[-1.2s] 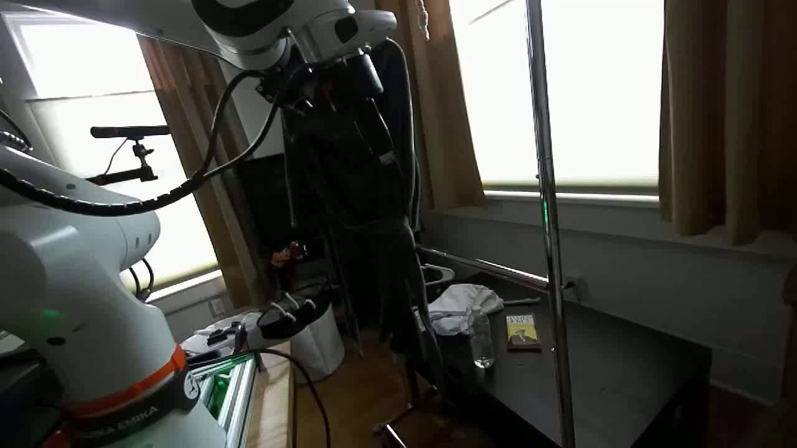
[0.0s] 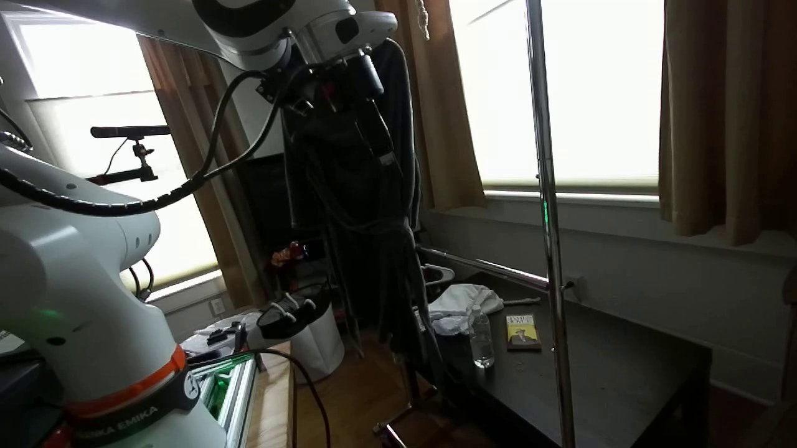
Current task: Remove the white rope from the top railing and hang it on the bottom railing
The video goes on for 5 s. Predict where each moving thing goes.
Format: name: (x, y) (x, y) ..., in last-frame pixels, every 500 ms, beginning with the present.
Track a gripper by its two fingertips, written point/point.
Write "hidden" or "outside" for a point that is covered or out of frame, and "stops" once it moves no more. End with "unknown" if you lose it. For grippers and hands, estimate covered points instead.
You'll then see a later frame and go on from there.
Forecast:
white rope: (422, 12) (422, 12) (422, 12) (422, 12) (422, 12) (422, 12) (422, 12) (422, 12) (422, 12) (424, 14) (426, 31)
gripper: (398, 179)/(393, 177) (398, 179)/(393, 177) (398, 179)/(393, 177) (402, 151)/(392, 153) (404, 65)/(385, 82) (419, 1)/(396, 27) outside/(399, 25) outside/(400, 5) outside outside outside

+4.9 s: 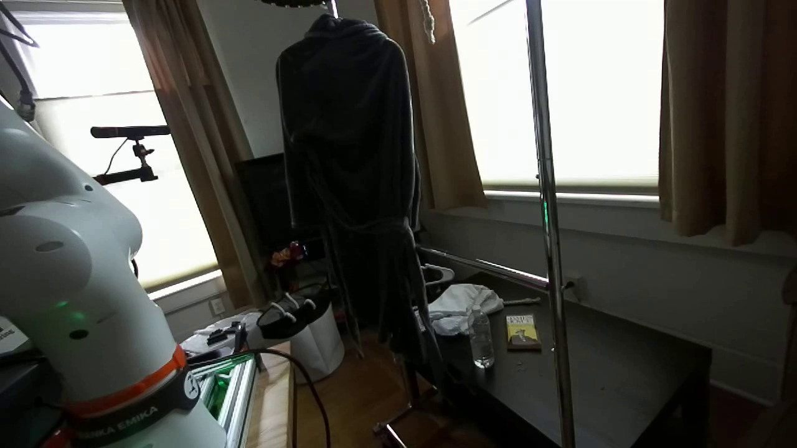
white rope: (427, 16) (424, 72) (425, 127) (448, 154) (456, 142) (478, 161) (485, 203) (474, 264) (481, 267) (462, 272) (460, 287)
gripper: outside (437, 37)/(435, 38) (424, 112)/(422, 113) (436, 118)/(434, 118) (455, 105)/(453, 104) (460, 110)/(458, 110) (476, 169)/(473, 168) (481, 234)/(479, 233) (474, 226)/(472, 226) (464, 236)/(462, 235) (455, 263)/(454, 262)

